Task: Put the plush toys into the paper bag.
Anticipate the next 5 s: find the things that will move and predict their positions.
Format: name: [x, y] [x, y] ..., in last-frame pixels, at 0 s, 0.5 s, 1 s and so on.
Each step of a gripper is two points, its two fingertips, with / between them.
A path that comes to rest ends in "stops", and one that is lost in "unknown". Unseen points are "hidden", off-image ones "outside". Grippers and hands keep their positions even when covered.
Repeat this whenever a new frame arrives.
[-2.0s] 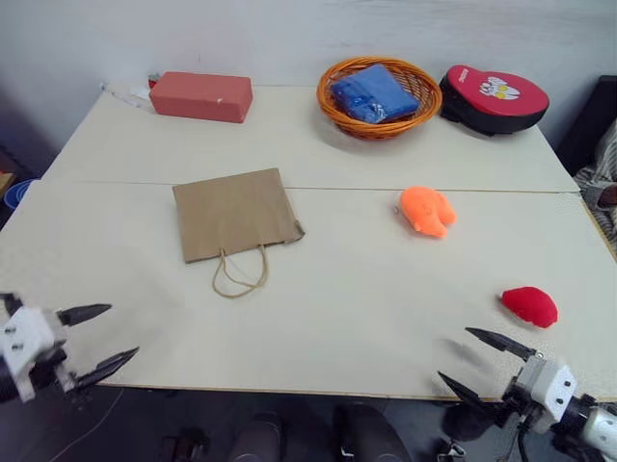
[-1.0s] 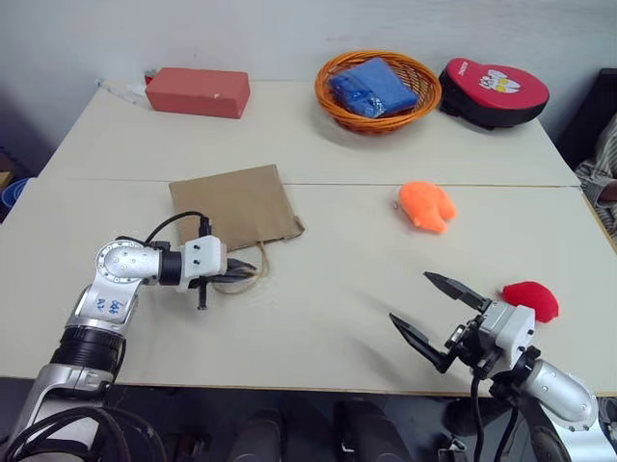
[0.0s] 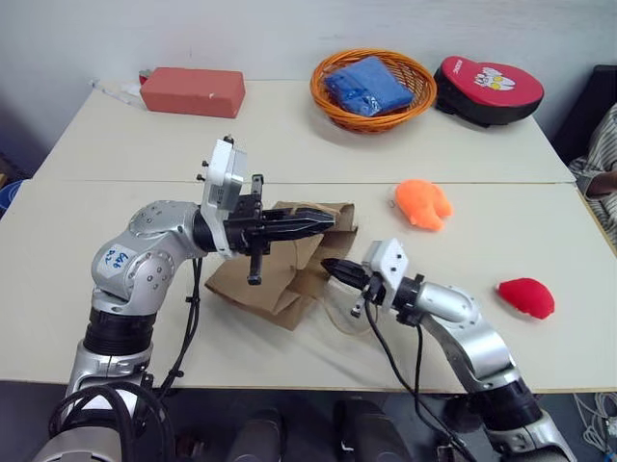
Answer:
brown paper bag: [283, 263] [283, 265] [281, 257] [281, 261] [283, 262] [285, 263] [283, 264] [280, 264] [279, 265] [266, 252] [280, 260]
orange plush toy: [422, 204] [422, 204] [422, 204] [422, 204] [425, 204] [427, 205] [421, 203] [401, 199] [330, 250] [298, 256] [300, 267]
left gripper: [335, 218]/[335, 223] [337, 214]/[337, 219] [317, 180]/[317, 187] [314, 189]/[314, 194] [319, 196]/[319, 202] [323, 204]/[323, 209] [323, 204]/[323, 210] [324, 204]/[324, 210] [328, 203]/[328, 209] [345, 202]/[345, 207] [340, 210]/[340, 215]
right gripper: [322, 260]/[321, 264] [300, 266]/[299, 269] [301, 269]/[300, 272] [319, 247]/[309, 271] [382, 220]/[360, 247] [444, 193]/[410, 222] [427, 191]/[408, 203] [409, 197]/[400, 211] [336, 248]/[335, 261] [290, 252]/[291, 264] [319, 232]/[320, 274]

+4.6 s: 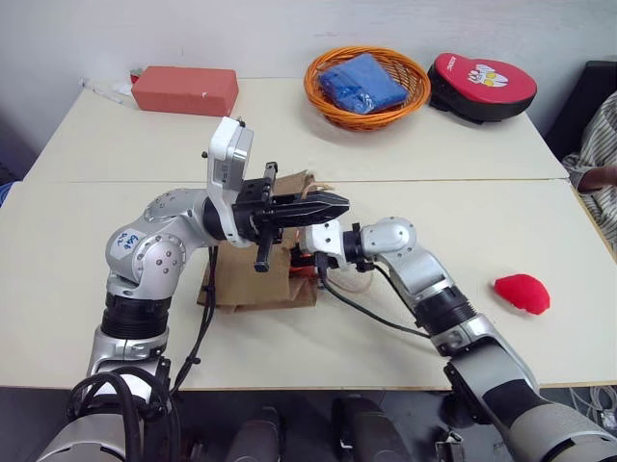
brown paper bag: [262, 248] [284, 263] [297, 263] [287, 269] [288, 269] [290, 269] [291, 268] [294, 268] [289, 266] [290, 264] [282, 265]
orange plush toy: [294, 255] [302, 269] [314, 273] [304, 277] [305, 277] [307, 277] [308, 277] [311, 276] [304, 274] [308, 270] [302, 271]
red plush toy: [523, 294] [523, 294] [535, 307] [523, 297] [513, 290] [499, 282] [496, 281] [496, 288] [421, 258] [344, 245] [330, 246]
left gripper: [349, 201]/[349, 207] [337, 212]/[337, 218] [328, 217]/[328, 222] [327, 218]/[327, 222] [328, 219]/[328, 224] [329, 220]/[329, 225] [328, 220]/[328, 225] [328, 216]/[328, 221] [328, 204]/[328, 209] [323, 198]/[323, 204] [319, 204]/[319, 210]
right gripper: [282, 250]/[283, 262] [328, 227]/[330, 277] [468, 248]/[443, 292] [614, 359]/[560, 375] [573, 324]/[541, 336] [529, 296]/[522, 301] [531, 292]/[519, 302] [497, 280]/[480, 296] [415, 251]/[406, 267] [337, 240]/[333, 251] [342, 237]/[335, 256]

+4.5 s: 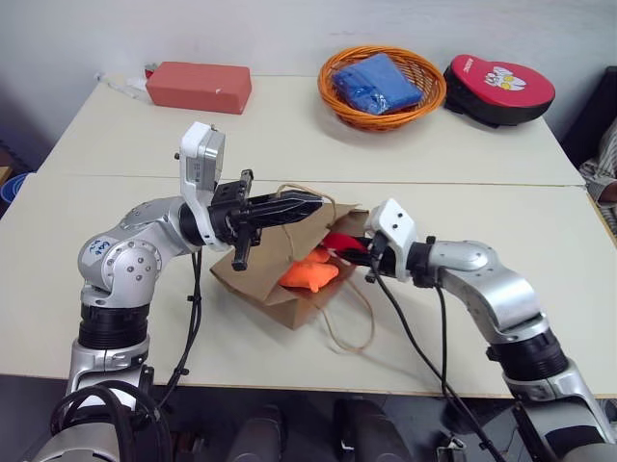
brown paper bag: [290, 264] [282, 265] [274, 266] [269, 266] [277, 264] [285, 262] [329, 232] [331, 232] [337, 231] [363, 237] [374, 241]
orange plush toy: [308, 270] [302, 271] [295, 272] [292, 271] [299, 270] [306, 269] [344, 234] [333, 233] [344, 237] [373, 238] [386, 243]
red plush toy: [344, 245] [330, 246] [317, 247] [308, 246] [315, 245] [323, 243] [355, 207] [338, 203] [345, 208] [374, 210] hidden
left gripper: [323, 198]/[323, 204] [319, 204]/[319, 210] [315, 209]/[315, 215] [308, 211]/[308, 217] [311, 213]/[311, 218] [315, 214]/[315, 219] [309, 170]/[310, 176] [306, 179]/[307, 185] [303, 177]/[311, 203] [239, 219]/[255, 261] [253, 223]/[269, 266]
right gripper: [337, 240]/[333, 251] [342, 237]/[335, 256] [347, 235]/[338, 260] [365, 251]/[355, 278] [367, 256]/[361, 272] [369, 261]/[367, 266] [413, 168]/[413, 172] [379, 194]/[378, 197] [411, 203]/[396, 212] [450, 240]/[441, 264] [416, 211]/[410, 244]

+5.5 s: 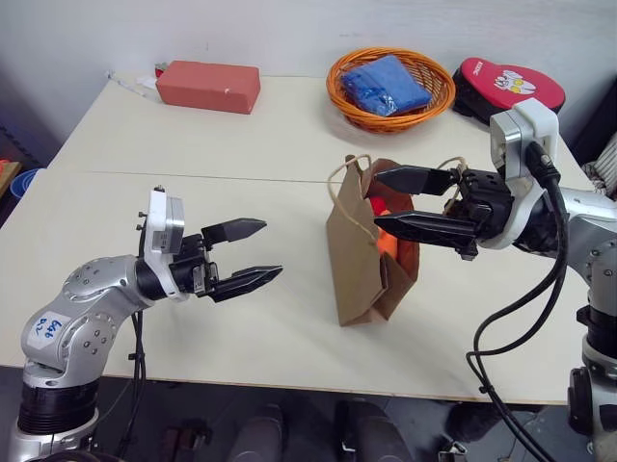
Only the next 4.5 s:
brown paper bag: [371, 243] [367, 243] [369, 243] [367, 242] [356, 241] [351, 234] [344, 231] [320, 256] [306, 249] [304, 244]
orange plush toy: [383, 240] [378, 239] [380, 239] [377, 239] [369, 238] [360, 234] [351, 229] hidden hidden [301, 244]
red plush toy: [375, 211] [369, 211] [371, 211] [369, 211] [363, 211] [362, 208] [360, 205] hidden hidden hidden
left gripper: [267, 223]/[283, 268] [268, 222]/[284, 266] [269, 225]/[286, 269] [297, 246]/[317, 291] [336, 247]/[362, 293] [332, 247]/[355, 280] [322, 252]/[338, 267] [261, 256]/[268, 261] [248, 237]/[252, 244] [241, 228]/[247, 249]
right gripper: [374, 176]/[373, 220] [405, 207]/[406, 253] [427, 217]/[425, 259] [429, 265]/[426, 279] [380, 289]/[379, 293] [363, 286]/[362, 291] [352, 286]/[351, 289] [393, 283]/[392, 287] [467, 280]/[466, 285] [457, 286]/[456, 291]

